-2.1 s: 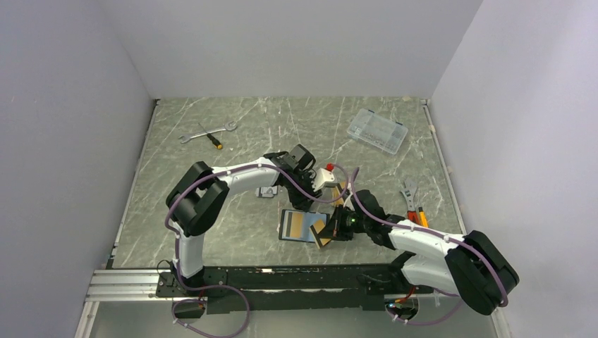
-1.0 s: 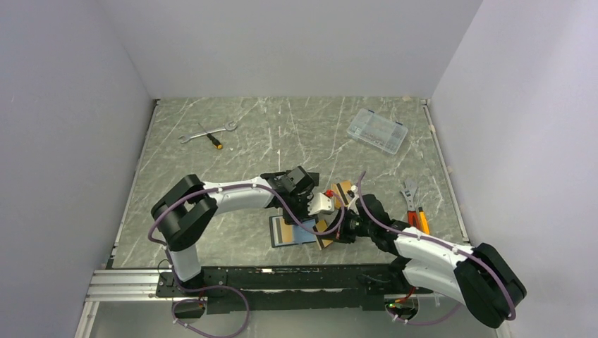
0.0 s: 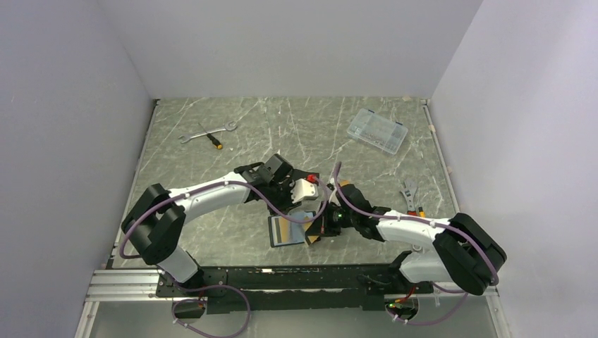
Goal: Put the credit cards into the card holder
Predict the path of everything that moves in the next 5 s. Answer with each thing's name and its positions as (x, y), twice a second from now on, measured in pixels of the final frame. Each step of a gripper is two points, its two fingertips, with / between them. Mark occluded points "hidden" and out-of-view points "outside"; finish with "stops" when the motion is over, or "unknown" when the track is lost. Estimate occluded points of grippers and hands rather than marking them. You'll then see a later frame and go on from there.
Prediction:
gold credit card with black stripe: (313, 231) (301, 229) (297, 230) (298, 212) (303, 193) (309, 178) (304, 169) (286, 169) (284, 171) (284, 172) (289, 182)
robot's left gripper: (286, 206)/(287, 213) (274, 200)/(275, 207) (278, 204)/(279, 211) (282, 190)/(283, 198) (282, 170)/(278, 181) (277, 171)/(276, 190) (280, 181)/(282, 186) (280, 169)/(278, 172) (274, 164)/(274, 165) stops
robot's right gripper: (306, 233)/(306, 233) (298, 232)/(298, 232) (294, 233)/(294, 233) (293, 216)/(293, 216) (308, 195)/(308, 195) (311, 179)/(311, 179) (302, 169)/(302, 169) (286, 171)/(286, 171) (281, 174)/(282, 174) (283, 176)/(283, 176) (285, 173)/(286, 172)

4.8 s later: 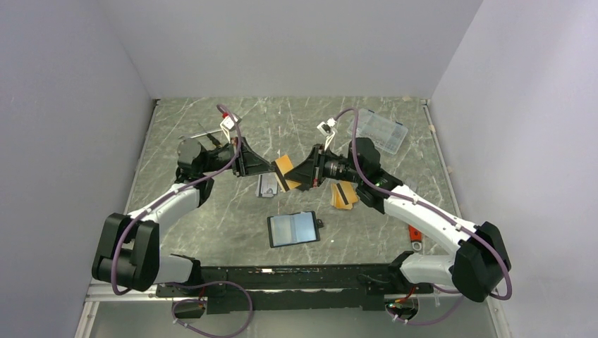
gold credit card with black stripe: (285, 173) (295, 196) (304, 220) (306, 231) (311, 237) (324, 227) (323, 231) (321, 235) stops
robot's left gripper: (275, 168)/(275, 168) (275, 169)/(274, 169) (271, 177)/(275, 183) (268, 220)/(269, 224) (269, 227)/(269, 228) (277, 221)/(277, 222) (287, 220)/(287, 221) (287, 217)/(287, 218) (286, 221)/(286, 222) stops
robot's right gripper: (285, 175)/(286, 174) (285, 173)/(285, 173) (304, 219)/(304, 219) (303, 229)/(303, 229) (309, 234)/(310, 234) (321, 224)/(321, 224) (322, 232)/(322, 232) (319, 235)/(320, 235) (318, 234)/(318, 234) (316, 232)/(316, 233) (314, 231)/(314, 231)

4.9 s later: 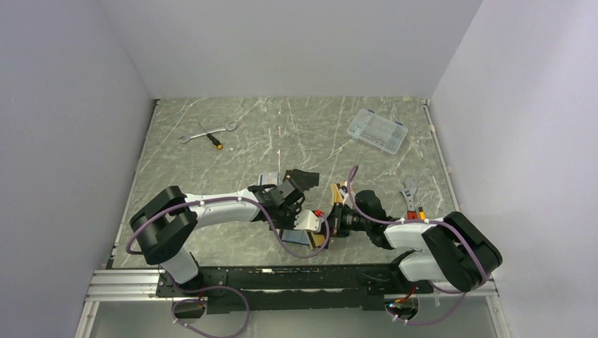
gold credit card with black stripe: (318, 235) (315, 234) (313, 233) (311, 233) (311, 226) (310, 223) (308, 224) (307, 227) (304, 230) (300, 230) (298, 229)
robot's right gripper: (314, 231)/(314, 231) (311, 227)/(311, 227) (310, 229)/(311, 229) (308, 228)/(308, 228) (307, 223)/(307, 224) (306, 222)/(306, 222) (302, 224)/(302, 224) (303, 223)/(311, 226) (306, 224)/(312, 226) (297, 227)/(306, 228) (313, 228)/(313, 228)

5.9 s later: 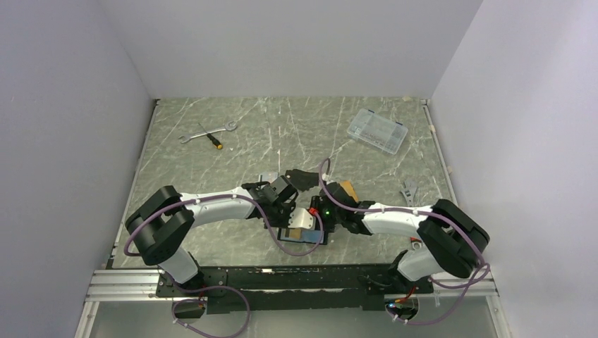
black card holder with blue sleeves: (303, 229) (303, 227) (303, 226) (303, 225) (304, 224) (304, 223) (304, 221) (295, 216) (290, 214) (286, 213) (282, 211)
gold credit card with black stripe: (295, 229) (295, 228) (295, 227) (295, 226) (296, 225) (297, 225) hidden (287, 217) (285, 215) (282, 213) (279, 211)
robot's left gripper: (281, 223)/(281, 223) (282, 215)/(282, 215) (280, 222)/(280, 222) (280, 223)/(280, 223) (280, 223)/(280, 223) (281, 223)/(281, 223) (283, 226)/(283, 226) (271, 174)/(271, 174) (253, 165)/(253, 165) (272, 195)/(272, 195) (272, 215)/(272, 215)
robot's right gripper: (302, 225)/(307, 226) (318, 220)/(331, 223) (317, 233)/(329, 239) (317, 227)/(325, 233) (318, 218)/(324, 223) (319, 228)/(325, 231) (315, 225)/(315, 225) (305, 214)/(305, 214) (296, 223)/(297, 223) (295, 215)/(296, 215) (296, 208)/(297, 208)

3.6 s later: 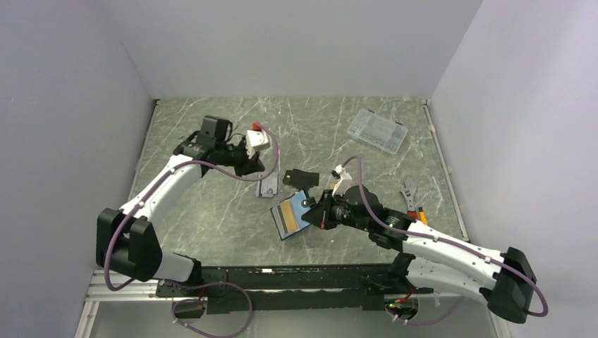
black card holder with blue sleeves: (292, 215) (289, 213) (285, 212) (283, 212) (294, 219) (298, 230) (301, 240) (299, 241) stops
robot's left gripper: (264, 169)/(264, 169) (259, 172)/(259, 172) (272, 203)/(272, 203) (272, 217)/(272, 217) (285, 221)/(285, 221) (298, 232)/(298, 232) (297, 232)/(297, 232) (299, 235)/(299, 235) (294, 234)/(294, 234) stops
robot's right gripper: (303, 216)/(304, 216) (294, 222)/(294, 222) (299, 209)/(299, 209) (296, 211)/(297, 211) (297, 225)/(297, 225) (303, 242)/(305, 243) (303, 241)/(315, 242) (310, 242)/(322, 242) (315, 247)/(329, 243) (307, 245)/(319, 237) (305, 250)/(316, 240)

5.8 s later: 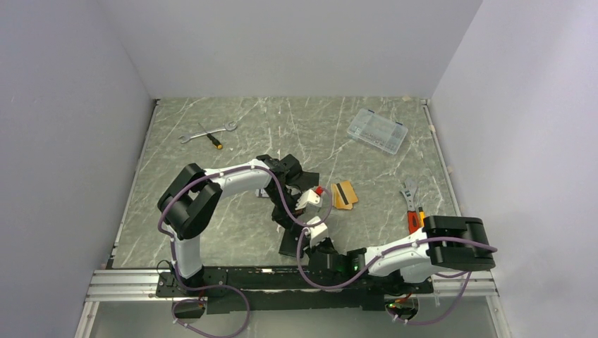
black card holder with blue sleeves: (293, 242) (297, 242) (309, 249) (311, 250) (313, 250) (311, 247) (307, 244) (311, 240) (315, 240) (316, 235) (310, 232)
robot's left gripper: (291, 231)/(291, 231) (291, 232)/(291, 232) (291, 232)/(291, 232) (299, 246)/(299, 246) (295, 250)/(295, 250) (293, 227)/(293, 227) (289, 225)/(289, 225) (288, 240)/(288, 240) (299, 234)/(299, 234) (296, 220)/(296, 220) (289, 213)/(289, 213)
robot's right gripper: (305, 244)/(310, 241) (312, 239)/(313, 238) (323, 238)/(323, 238) (325, 236)/(330, 237) (324, 248)/(325, 247) (325, 243)/(327, 243) (318, 235)/(319, 235) (326, 229)/(326, 229) (334, 233)/(334, 233) (325, 232)/(325, 233) (327, 228)/(330, 230)

